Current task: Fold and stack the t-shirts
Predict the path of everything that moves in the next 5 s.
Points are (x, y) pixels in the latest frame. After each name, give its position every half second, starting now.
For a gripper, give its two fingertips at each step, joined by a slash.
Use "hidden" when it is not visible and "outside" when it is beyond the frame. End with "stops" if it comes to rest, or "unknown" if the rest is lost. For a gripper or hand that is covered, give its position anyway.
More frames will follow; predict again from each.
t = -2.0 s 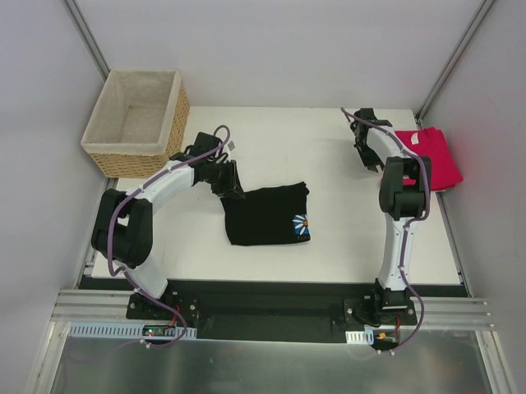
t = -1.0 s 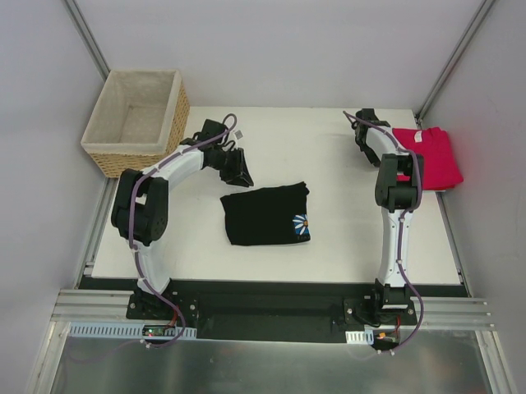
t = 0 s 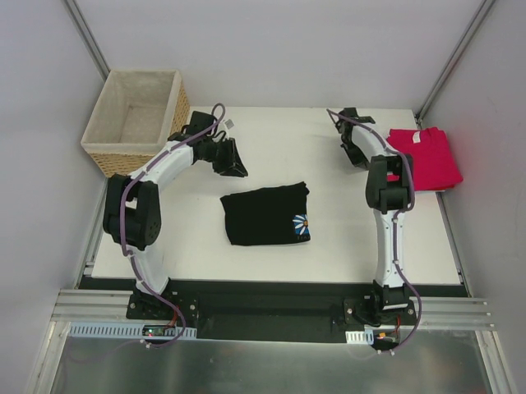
red folded t-shirt: (422, 160) (422, 160) (422, 159) (422, 159) (422, 159) (422, 160) (397, 165) (384, 170) (369, 185) (357, 201) (356, 203)
robot's left gripper: (245, 174)/(248, 173) (242, 170)/(245, 169) (242, 169)/(245, 168) (241, 168)/(243, 167) (239, 166)/(241, 165) (238, 162)/(241, 161) (238, 161)/(240, 160) (236, 161)/(238, 160) (233, 159)/(235, 158) (228, 162)/(232, 161) (224, 179)/(230, 177)
robot's right gripper: (368, 168)/(368, 168) (360, 168)/(366, 165) (381, 169)/(390, 165) (387, 169)/(395, 164) (393, 168)/(395, 167) (390, 168)/(390, 168) (363, 173)/(363, 173) (353, 179)/(353, 179) (336, 198)/(336, 198) (321, 215)/(325, 213) (305, 202)/(315, 201)

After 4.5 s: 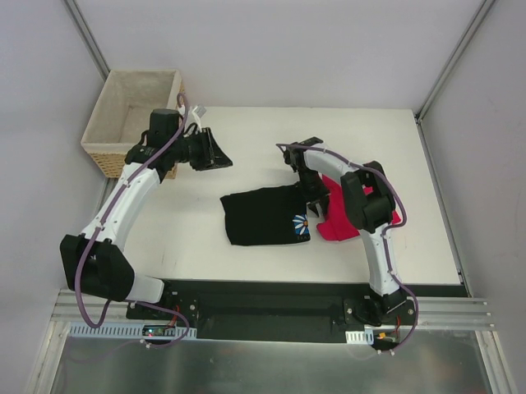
robot's left gripper: (228, 163)/(232, 162) (224, 181)/(230, 179) (222, 193)/(227, 191) (219, 194)/(226, 191) (219, 188)/(226, 185) (219, 187)/(226, 184) (217, 181)/(224, 179) (216, 182)/(224, 179) (211, 214)/(227, 206) (214, 220)/(229, 212) (235, 221)/(241, 218)
robot's right gripper: (320, 215)/(325, 212) (305, 203)/(314, 203) (300, 224)/(309, 225) (294, 227)/(303, 228) (298, 220)/(308, 221) (299, 226)/(309, 226) (298, 225)/(306, 225) (296, 225)/(296, 225) stops

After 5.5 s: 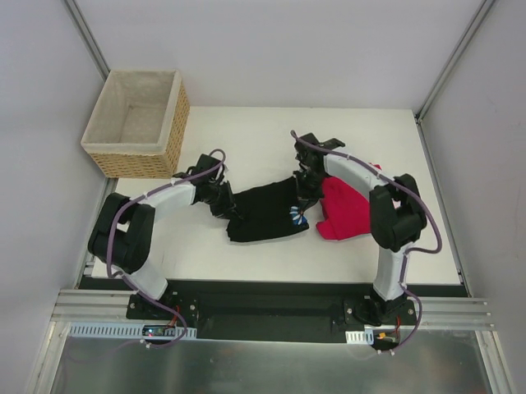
black t-shirt with daisy print: (267, 211) (276, 175) (296, 164) (320, 180) (344, 195) (351, 206) stops
robot's left gripper: (241, 217)/(242, 216) (243, 176)/(244, 175) (266, 162)/(267, 161) (306, 188)/(307, 188) (325, 202)/(326, 202) (309, 207)/(325, 207) (293, 205)/(311, 204) (289, 206)/(306, 206) (278, 201)/(295, 200) (275, 200)/(291, 199) (269, 193)/(285, 192)
robot's right gripper: (301, 211)/(301, 211) (308, 181)/(308, 181) (338, 169)/(338, 169) (376, 186)/(376, 186) (391, 206)/(391, 206) (388, 221)/(389, 221) (399, 200)/(404, 200) (393, 187)/(397, 187) (416, 171)/(417, 171) (400, 182)/(400, 182) (389, 194)/(389, 194)

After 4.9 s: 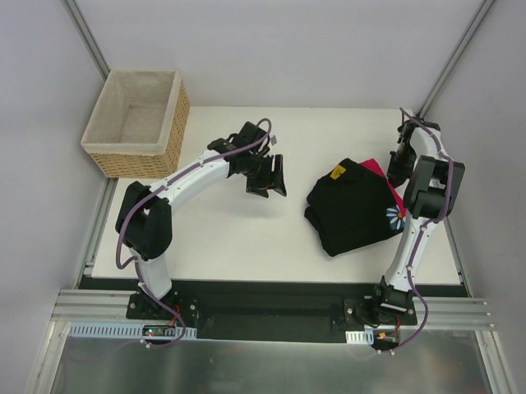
black t-shirt with daisy print: (354, 208) (339, 218) (324, 228) (323, 230) (325, 230) (316, 230) (308, 230) (302, 227) (295, 223) (286, 220) (287, 218)
red folded t-shirt: (363, 200) (348, 209) (334, 218) (331, 220) (331, 220) (325, 222) (319, 224) (314, 224) (308, 223) (300, 220) (303, 218)
robot's left gripper: (270, 195)/(286, 194) (258, 186)/(274, 184) (246, 185)/(263, 183) (265, 227)/(266, 227) (294, 263)/(295, 263) (297, 263)/(298, 263) (291, 247)/(291, 247) (284, 244)/(284, 244) (276, 230)/(276, 230) (268, 224)/(269, 224) (268, 204)/(276, 204)
robot's right gripper: (391, 190)/(391, 190) (377, 197)/(377, 197) (357, 208)/(357, 208) (356, 208)/(356, 208) (356, 208)/(356, 208) (355, 213)/(355, 213) (342, 216)/(342, 216) (336, 214)/(336, 214) (331, 217)/(331, 217) (329, 223)/(329, 223) (346, 200)/(350, 200)

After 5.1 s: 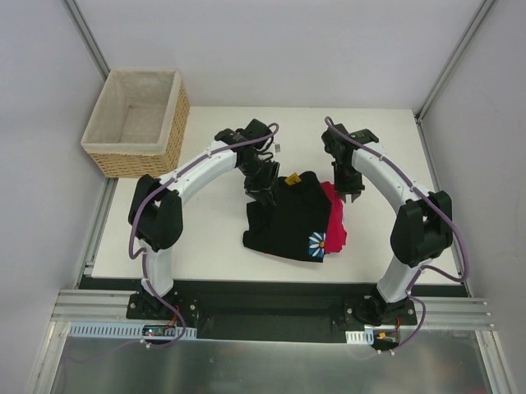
robot's left gripper: (267, 203)/(276, 203) (258, 211)/(268, 212) (265, 216)/(266, 216) (271, 211)/(272, 210) (271, 216)/(272, 216) (259, 224)/(260, 224) (241, 218)/(241, 218) (240, 200)/(241, 200) stops
robot's right gripper: (347, 201)/(352, 200) (338, 215)/(343, 216) (324, 218)/(327, 219) (307, 233)/(307, 233) (307, 228)/(307, 228) (312, 226)/(312, 226) (317, 226)/(317, 226) (329, 221)/(330, 221) (322, 240)/(325, 240) (318, 237)/(323, 238) (323, 239)/(329, 240)

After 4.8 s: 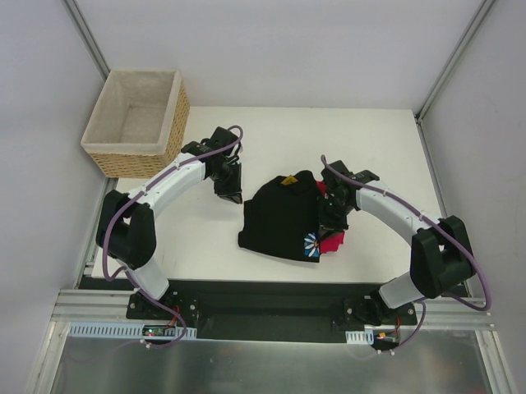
robot's right gripper: (317, 238)/(322, 239) (328, 237)/(334, 238) (326, 228)/(332, 229) (323, 230)/(329, 231) (324, 230)/(329, 231) (323, 220)/(329, 221) (319, 224)/(324, 225) (319, 225)/(324, 226) (321, 225)/(326, 226) stops

